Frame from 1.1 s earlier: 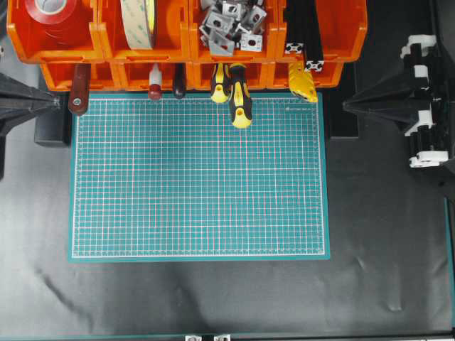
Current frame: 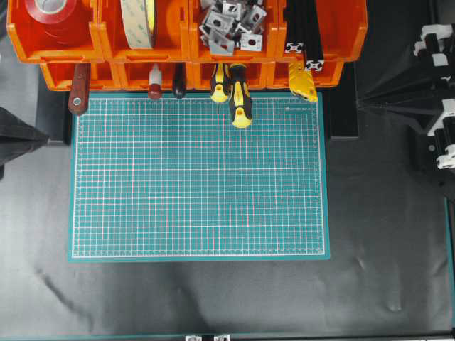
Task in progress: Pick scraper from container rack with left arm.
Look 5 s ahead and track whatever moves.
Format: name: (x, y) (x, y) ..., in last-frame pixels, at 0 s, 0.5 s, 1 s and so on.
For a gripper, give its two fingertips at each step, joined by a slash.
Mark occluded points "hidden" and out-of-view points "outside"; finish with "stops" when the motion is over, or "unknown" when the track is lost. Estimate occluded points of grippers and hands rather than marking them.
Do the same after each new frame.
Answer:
scraper with wooden handle: (82, 58) (82, 58) (82, 58) (82, 58) (82, 58) (82, 59) (78, 75) (71, 154) (175, 205) (219, 150) (215, 147)
robot's left gripper: (47, 131)/(46, 137) (65, 127)/(66, 131) (72, 128)/(73, 133) (73, 89)/(86, 142) (79, 69)/(86, 119) (83, 85)/(86, 105) (65, 98)/(68, 115) (36, 176)/(40, 196) (157, 236)/(154, 250) (215, 174)/(209, 186) (212, 165)/(206, 177)
robot's right gripper: (359, 105)/(358, 97) (360, 107)/(359, 99) (360, 108)/(359, 100) (360, 108)/(359, 100) (363, 106)/(361, 98) (372, 98)/(371, 90) (375, 95)/(374, 87) (384, 91)/(383, 83) (386, 86)/(385, 79) (395, 78)/(394, 71) (397, 79)/(396, 71)

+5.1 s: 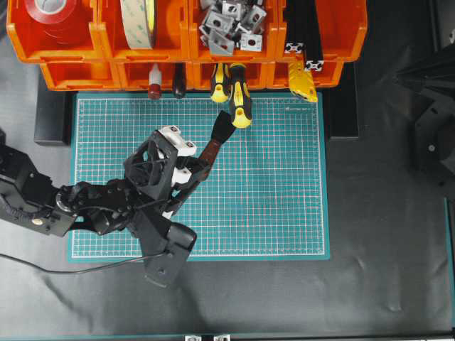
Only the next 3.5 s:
scraper with wooden handle: (213, 146) (209, 152) (204, 163) (202, 176) stops
robot's left gripper: (211, 165)/(205, 177) (209, 156)/(200, 184) (194, 158)/(196, 214) (151, 162)/(169, 214) (69, 133)/(70, 195) outside outside outside
robot's right gripper: (397, 79)/(396, 71) (396, 80)/(395, 73) (396, 83)/(395, 76) (398, 83)/(397, 76) (405, 82)/(404, 75) (409, 81)/(408, 73) (412, 77)/(411, 69) (415, 73)/(413, 65)

